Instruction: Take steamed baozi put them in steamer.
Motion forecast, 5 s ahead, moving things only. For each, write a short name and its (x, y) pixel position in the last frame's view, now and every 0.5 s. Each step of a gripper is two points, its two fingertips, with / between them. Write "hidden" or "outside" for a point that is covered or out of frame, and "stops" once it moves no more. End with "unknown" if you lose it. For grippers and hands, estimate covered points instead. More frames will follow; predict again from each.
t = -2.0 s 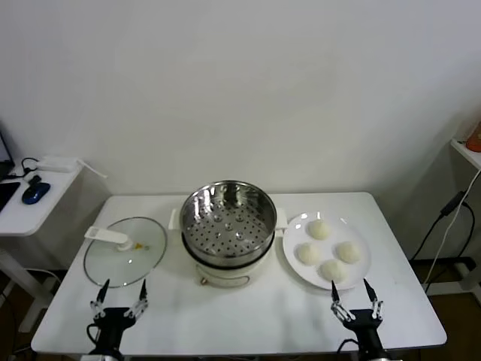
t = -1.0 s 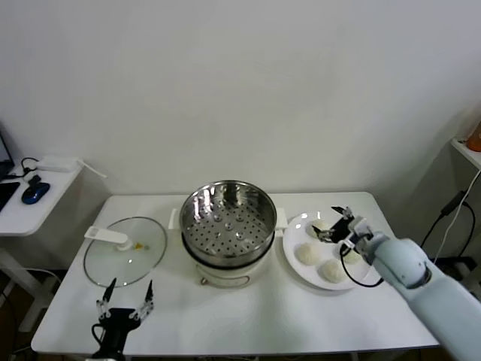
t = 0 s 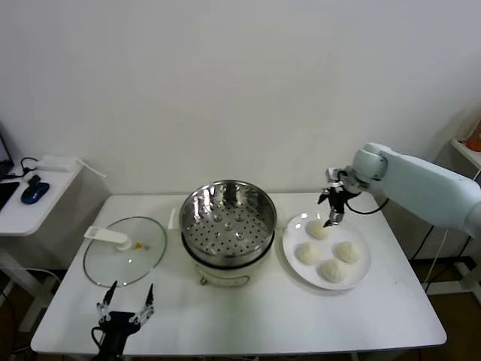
white baozi: (319, 229) (319, 229) (318, 229) (316, 229) (316, 229) (318, 215) (289, 177) (250, 178) (232, 199) (229, 205) (228, 209)
robot's right gripper: (320, 204)/(325, 227) (321, 211)/(328, 233) (323, 215)/(330, 236) (321, 215)/(327, 237) (320, 219)/(324, 233) (316, 198)/(321, 210) (279, 162)/(288, 173) (239, 173)/(254, 182) (224, 192)/(240, 199) (220, 196)/(238, 204) (221, 189)/(245, 202)

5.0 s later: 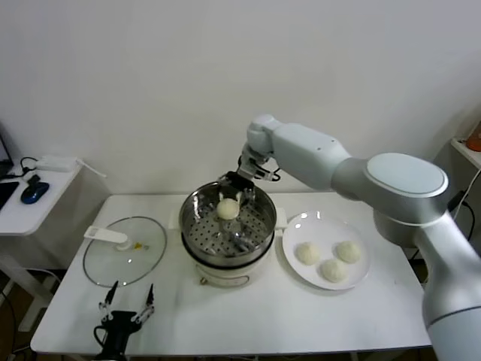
white baozi: (307, 253) (307, 253) (307, 253) (307, 253) (307, 253) (306, 253) (306, 252) (306, 251) (308, 236) (275, 222) (232, 211)
robot's right gripper: (221, 189)/(245, 202) (253, 165)/(270, 186) (296, 192)/(307, 216) (309, 223)/(318, 246) (309, 236)/(318, 260) (308, 238)/(315, 261) (309, 238)/(315, 259) (310, 239)/(315, 257) (311, 221)/(318, 240) (285, 188)/(292, 209) (230, 188)/(234, 208)

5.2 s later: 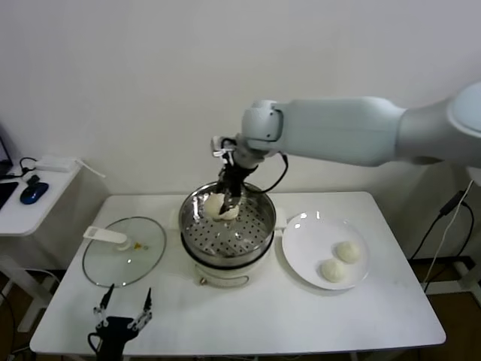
white baozi: (215, 206) (209, 218) (208, 226) stops
white baozi: (333, 271) (333, 271) (333, 271) (333, 271) (333, 271) (333, 271) (333, 271) (333, 270) (333, 266) (323, 245) (300, 202)
robot's right gripper: (217, 194)/(221, 214) (213, 209)/(215, 228) (211, 209)/(215, 234) (252, 192)/(260, 217) (324, 212)/(338, 236) (336, 237)/(350, 261) (332, 250)/(346, 275) (332, 255)/(344, 278) (332, 254)/(342, 273) (327, 235)/(340, 253) (293, 188)/(310, 204)

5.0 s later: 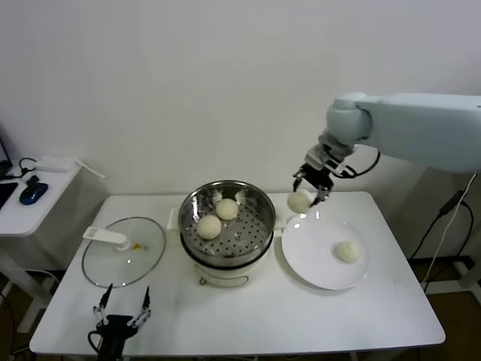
white baozi: (300, 202) (248, 205) (242, 220) (235, 235) (232, 244) stops
white baozi: (347, 252) (347, 252) (347, 252) (347, 252) (347, 252) (347, 252) (347, 252) (347, 252) (348, 252) (348, 249) (340, 231)
robot's left gripper: (113, 280)/(148, 283) (109, 280)/(145, 282) (108, 280)/(144, 282) (106, 281)/(142, 282) (104, 281)/(140, 283) (108, 282)/(143, 284) (109, 285)/(144, 287) (109, 289)/(144, 291) (114, 290)/(148, 292) stops
robot's right gripper: (293, 188)/(310, 204) (241, 195)/(259, 205) (228, 223)/(246, 229) (222, 235)/(241, 241) (255, 206)/(284, 218) (318, 193)/(338, 216) (347, 214)/(361, 238) (347, 230)/(360, 254) (347, 238)/(358, 262) (347, 241)/(356, 260) (344, 225)/(352, 244)

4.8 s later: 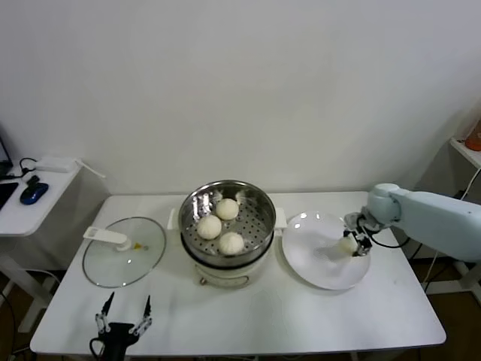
white baozi: (349, 245) (328, 210) (290, 196) (263, 204) (253, 215) (250, 219) stops
robot's left gripper: (114, 288)/(149, 291) (118, 286)/(153, 289) (121, 282)/(155, 287) (121, 281)/(156, 285) (121, 283)/(155, 286) (122, 282)/(156, 286) (122, 281)/(157, 285) (128, 273)/(162, 279) (134, 268)/(168, 274) (134, 263)/(169, 269) (135, 263)/(170, 268)
robot's right gripper: (347, 236)/(355, 255) (332, 201)/(340, 221) (292, 183)/(298, 205) (263, 192)/(268, 213) (256, 206)/(260, 227) (251, 204)/(256, 230) (262, 183)/(263, 210) (274, 151)/(259, 175) (309, 154)/(282, 170) (346, 209)/(315, 215) (355, 252)/(321, 255)

